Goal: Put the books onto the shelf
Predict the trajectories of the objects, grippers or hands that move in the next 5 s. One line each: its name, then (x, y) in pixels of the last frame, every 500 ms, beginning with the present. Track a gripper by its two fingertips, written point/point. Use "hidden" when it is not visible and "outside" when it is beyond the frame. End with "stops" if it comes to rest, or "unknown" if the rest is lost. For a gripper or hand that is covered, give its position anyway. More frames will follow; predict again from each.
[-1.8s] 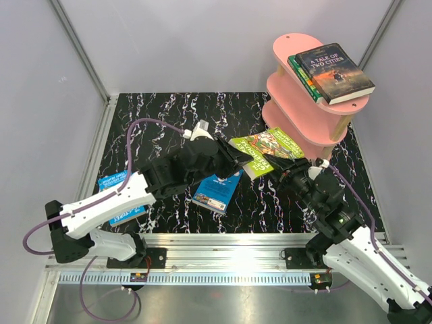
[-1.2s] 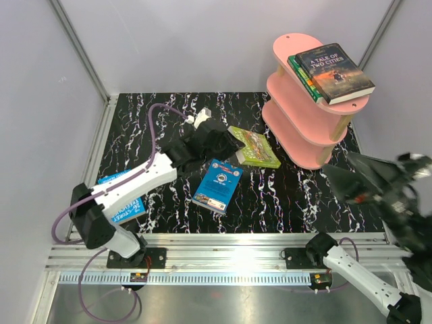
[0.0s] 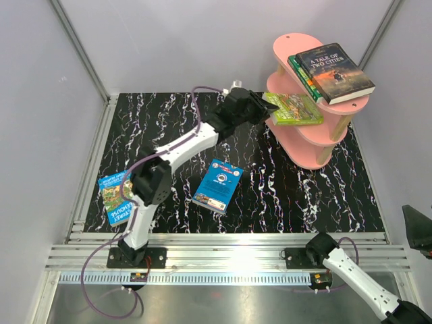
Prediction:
lime green paperback book: (293, 109) (320, 117) (317, 123) stops
robot's left gripper: (274, 111)/(277, 107) (299, 120)/(303, 116) (296, 136)/(306, 127) (267, 140)/(284, 126) (182, 156)/(202, 144) (182, 188)/(203, 184) (196, 192)/(214, 186) (200, 183)/(217, 177) (199, 193)/(216, 186) (202, 200)/(213, 194) (217, 192)/(224, 187)
robot's right gripper: outside/(408, 203) outside/(415, 211) outside/(418, 218) (419, 208)/(400, 210) (248, 167)/(266, 179) (222, 182)/(241, 193) (221, 183)/(238, 195) (218, 181)/(234, 193) (218, 181)/(234, 193) (220, 180)/(235, 193) (222, 181)/(236, 194)

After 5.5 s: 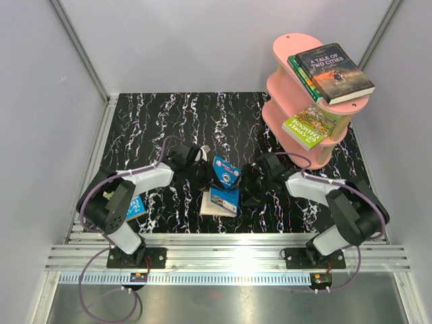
blue book with round logo: (222, 188) (230, 179) (234, 176) (236, 178) (247, 170) (266, 157) (288, 141) (305, 132) (308, 119) (310, 117) (312, 119)
robot's left gripper: (223, 189)/(224, 188) (231, 178)/(232, 176) (235, 173)/(236, 172) (219, 168)/(240, 162) (195, 174)/(220, 170) (195, 168)/(219, 163) (197, 173)/(220, 172) (187, 187)/(209, 188) (186, 189)/(207, 190) stops
robot's right gripper: (229, 191)/(244, 204) (235, 185)/(245, 198) (243, 183)/(244, 185) (247, 183)/(249, 187) (252, 190)/(253, 192) (275, 168)/(276, 170) (280, 139)/(281, 143) (303, 143)/(302, 147) (303, 126)/(303, 130) (318, 128)/(317, 132) (319, 127)/(318, 132)

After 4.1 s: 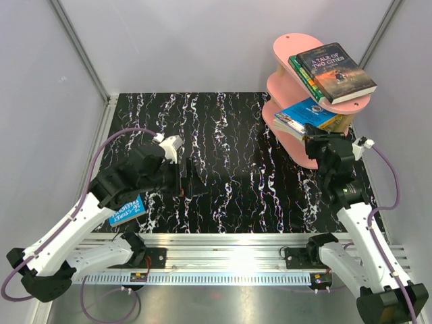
blue book with round logo: (308, 116) (310, 118) (312, 119) (313, 118) (312, 122) (311, 124) (311, 124) (312, 124) (322, 122) stops
robot's left gripper: (186, 189)/(207, 189) (186, 191)/(207, 191) (185, 192)/(206, 192) (184, 194)/(205, 194) (184, 195)/(205, 194) (183, 195)/(204, 193) (169, 185)/(192, 181) (150, 198)/(174, 190) (145, 202)/(168, 191) (126, 196)/(146, 177) (98, 203)/(114, 184)
robot's right gripper: (308, 125)/(307, 129) (319, 128)/(318, 132) (319, 121)/(317, 137) (319, 112)/(320, 136) (315, 127)/(321, 151) (313, 129)/(316, 140) (278, 149)/(278, 149) (290, 142)/(290, 142) (289, 137)/(290, 138) (218, 147)/(232, 154) (200, 158)/(215, 165)

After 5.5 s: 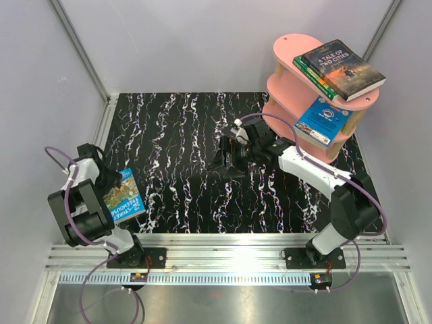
blue 26-Storey Treehouse book: (121, 196) (121, 191) (123, 191) (124, 191) (128, 190) (154, 184) (184, 190) (189, 188) (193, 182) (195, 186) (198, 176)
robot's left gripper: (104, 207)/(117, 188) (120, 187)/(137, 175) (116, 177)/(133, 162) (97, 196)/(113, 180) (107, 191)/(119, 179) (141, 179)/(154, 170) (160, 190)/(178, 182) (175, 192)/(191, 184) (179, 178)/(192, 172) (190, 191)/(195, 188) (194, 179)/(197, 177)
robot's right gripper: (209, 170)/(224, 176) (212, 170)/(227, 177) (209, 167)/(223, 176) (214, 174)/(229, 183) (219, 178)/(236, 186) (217, 173)/(233, 182) (208, 169)/(220, 180) (200, 171)/(210, 184) (202, 172)/(210, 184) (204, 173)/(211, 185) (208, 181)/(215, 194)

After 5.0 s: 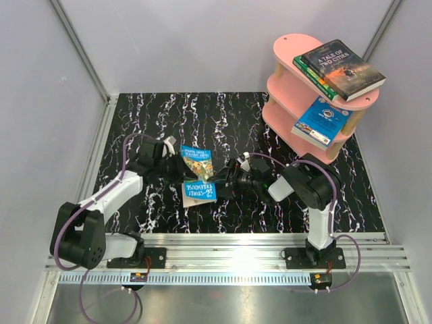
blue 26-Storey Treehouse book: (198, 176) (204, 173) (224, 165) (274, 131) (297, 123) (314, 125) (320, 119) (324, 117) (327, 118) (328, 117) (330, 113)
robot's left gripper: (194, 179)/(197, 177) (200, 177)/(202, 175) (205, 171)/(220, 163) (196, 176)/(212, 171) (191, 185)/(206, 180) (196, 181)/(212, 175) (247, 150)/(268, 148) (274, 152)/(296, 151) (286, 147)/(306, 144) (289, 145)/(309, 141) (293, 143)/(312, 138)
robot's right gripper: (208, 181)/(215, 194) (211, 178)/(212, 187) (226, 175)/(226, 178) (275, 139)/(276, 143) (299, 132)/(299, 136) (313, 135)/(313, 140) (320, 129)/(320, 134) (323, 126)/(322, 131) (327, 121)/(326, 141) (329, 119)/(329, 142) (327, 132)/(333, 155)

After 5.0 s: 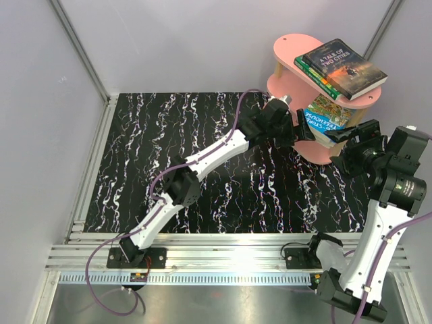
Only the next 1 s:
robot's left gripper: (293, 143)/(312, 137) (279, 133)/(299, 127) (195, 147)/(217, 145)
robot's right gripper: (327, 133)/(333, 156) (327, 136)/(336, 158) (321, 151)/(334, 169)

